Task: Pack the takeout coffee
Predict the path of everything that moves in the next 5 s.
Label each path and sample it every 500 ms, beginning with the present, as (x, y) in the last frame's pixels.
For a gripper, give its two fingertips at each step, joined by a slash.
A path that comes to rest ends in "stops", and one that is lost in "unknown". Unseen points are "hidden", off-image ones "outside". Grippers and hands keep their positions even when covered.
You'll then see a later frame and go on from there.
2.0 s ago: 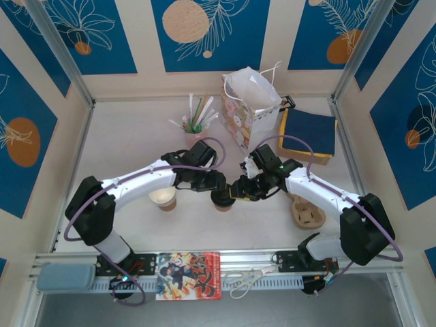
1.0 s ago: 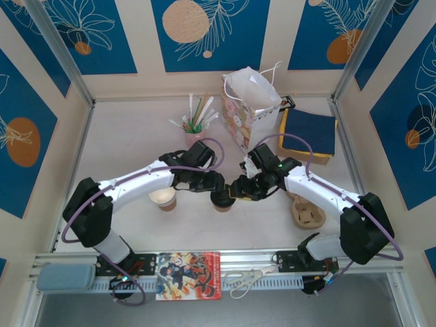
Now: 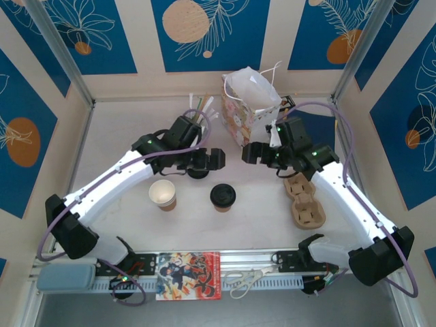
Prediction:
floral paper bag: (250, 109) (250, 109) (250, 109) (248, 110) (243, 116) (242, 129) (240, 142) (244, 145) (258, 143) (248, 145) (239, 146)
stack of black lids: (198, 168) (198, 168) (198, 168) (198, 168) (198, 168) (198, 168) (198, 168) (198, 168) (198, 168) (192, 167) (187, 167)
robot's left gripper: (196, 162)/(220, 162) (171, 151)/(195, 150) (168, 156)/(192, 156) (162, 158)/(187, 156) (162, 160)/(186, 158) (163, 161)/(187, 159) (165, 163)/(189, 161) (166, 165)/(189, 163) (174, 166)/(195, 165) stops
robot's right gripper: (246, 155)/(266, 158) (262, 114)/(282, 120) (276, 90)/(293, 96) (265, 93)/(275, 96) (255, 103)/(259, 103) (257, 122)/(261, 123) (259, 137)/(263, 138) (258, 141)/(269, 142) (269, 140)/(284, 142) (274, 150)/(289, 153) (272, 146)/(277, 147)

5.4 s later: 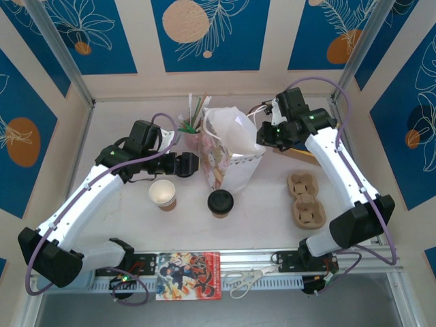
floral paper bag: (231, 148) (227, 150) (224, 151) (223, 151) (222, 150) (227, 149) (236, 147) (240, 147) stops
robot's left gripper: (177, 166)/(197, 165) (176, 167)/(197, 165) (179, 168)/(200, 166) (179, 169)/(200, 167) (180, 172)/(201, 170) (184, 172)/(206, 170) (189, 169)/(210, 168) (188, 167)/(210, 166) (181, 161)/(203, 160) (181, 159)/(202, 162) (182, 166)/(201, 169)
robot's right gripper: (260, 141)/(264, 141) (256, 135)/(264, 136) (248, 133)/(261, 134) (240, 142)/(255, 140) (237, 142)/(244, 140) (249, 136)/(249, 136) (263, 134)/(264, 134) (257, 134)/(270, 132) (268, 127)/(290, 128) (294, 162)/(313, 169) (304, 188)/(317, 196)

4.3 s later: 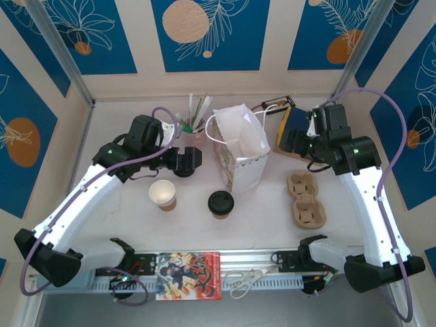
brown pulp cup carrier: (306, 200) (306, 200) (306, 200) (304, 198) (300, 195) (299, 193) (298, 191) (297, 191) (295, 191) stops
stack of brown pulp cup carriers: (305, 200) (305, 200) (305, 200) (303, 199) (299, 196) (298, 194) (297, 191) (296, 192) (294, 192) stops
robot's left gripper: (180, 159)/(201, 159) (183, 164)/(202, 167) stops
robot's right gripper: (286, 141)/(307, 147) (300, 184)/(315, 192) (303, 190)/(315, 197) (289, 190)/(302, 198) (280, 186)/(293, 194) (283, 174)/(295, 180) (292, 183)/(305, 188) (290, 186)/(302, 190) (286, 184)/(298, 188) (289, 185)/(302, 189) (288, 189)/(297, 192)

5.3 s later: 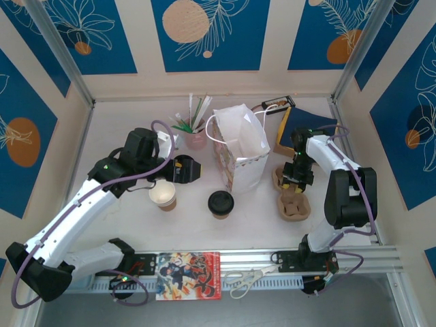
brown pulp cup carrier: (291, 192) (285, 191) stops
stack of brown pulp cup carriers: (290, 193) (285, 192) stops
robot's left gripper: (182, 167)/(201, 170) (181, 168)/(201, 172) (181, 169)/(200, 172) (180, 169)/(200, 172) (180, 169)/(199, 172) (180, 169)/(199, 173) (180, 170)/(199, 173) (179, 170)/(198, 174) (180, 172)/(199, 173) (197, 183)/(215, 182) (226, 198)/(247, 198)
robot's right gripper: (288, 189)/(296, 191) (278, 184)/(287, 189) (276, 185)/(289, 187) (279, 189)/(291, 190) (280, 191)/(288, 191) (281, 189)/(288, 191) (279, 192)/(289, 195) (280, 192)/(288, 194) (282, 190)/(290, 192) stops

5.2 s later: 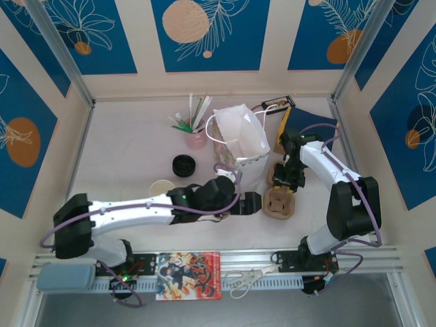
brown pulp cup carrier: (281, 189) (281, 189) (281, 189) (281, 189) (281, 189) (281, 188) (281, 187) (282, 186) (284, 182) (288, 176) (299, 162)
robot's left gripper: (240, 202)/(260, 202) (261, 209)/(277, 206) (266, 209)/(282, 205) (265, 210)/(281, 207) (264, 210)/(280, 207) (266, 211)/(282, 208) (266, 211)/(283, 208) (264, 210)/(283, 207) (259, 193)/(280, 191) (210, 164)/(235, 163) (184, 159)/(209, 156)
robot's right gripper: (279, 189)/(287, 191) (279, 189)/(286, 191) (278, 188)/(285, 190) (278, 188)/(285, 190) (278, 188)/(286, 190) (278, 188)/(285, 190) (278, 187)/(285, 189) (279, 186)/(286, 188) (279, 184)/(287, 186) (284, 176)/(292, 178) (299, 162)/(307, 165)

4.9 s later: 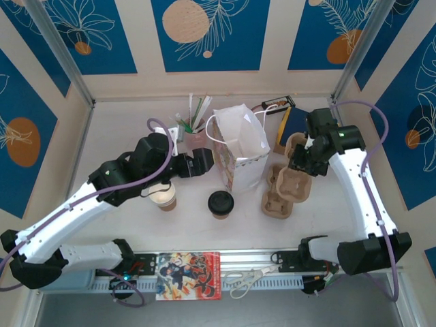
brown pulp cup carrier: (298, 168) (304, 140) (278, 119) (253, 106) (245, 113) (245, 122) (245, 131) (244, 136) (243, 137) stops
robot's left gripper: (186, 158)/(210, 155) (184, 160)/(207, 156) (183, 161)/(206, 157) (172, 164)/(196, 161) (164, 166)/(188, 162) (163, 167)/(187, 163) (162, 167)/(185, 162) (159, 169)/(183, 164) stops
robot's right gripper: (295, 167)/(304, 170) (302, 142)/(311, 145) (276, 121)/(285, 121) (249, 108)/(258, 107) (241, 115)/(250, 114) (240, 128)/(249, 127) (242, 136)/(250, 135) (240, 140)/(249, 139) (239, 141)/(248, 140) (240, 147)/(249, 145) (241, 147)/(249, 145)

